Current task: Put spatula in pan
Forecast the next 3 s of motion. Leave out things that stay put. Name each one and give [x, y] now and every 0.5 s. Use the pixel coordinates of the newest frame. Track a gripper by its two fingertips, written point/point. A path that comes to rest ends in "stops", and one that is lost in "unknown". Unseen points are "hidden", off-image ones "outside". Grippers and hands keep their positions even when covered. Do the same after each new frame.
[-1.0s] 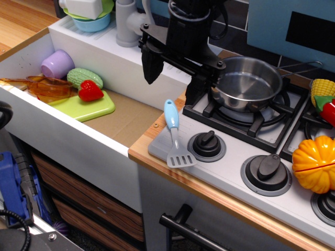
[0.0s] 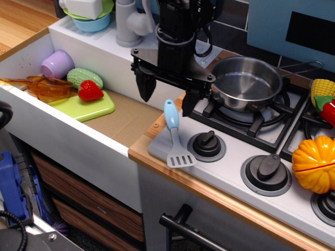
grey spatula with blue handle: [176, 136] [176, 136] [176, 136] [175, 136] [162, 136] [158, 112] [173, 88]
black robot gripper: [146, 101]/[185, 116] [149, 105]/[187, 118] [149, 115]/[187, 125] [153, 125]/[181, 132] [159, 130]/[175, 133] [157, 103]/[173, 111] [175, 78]/[191, 88]

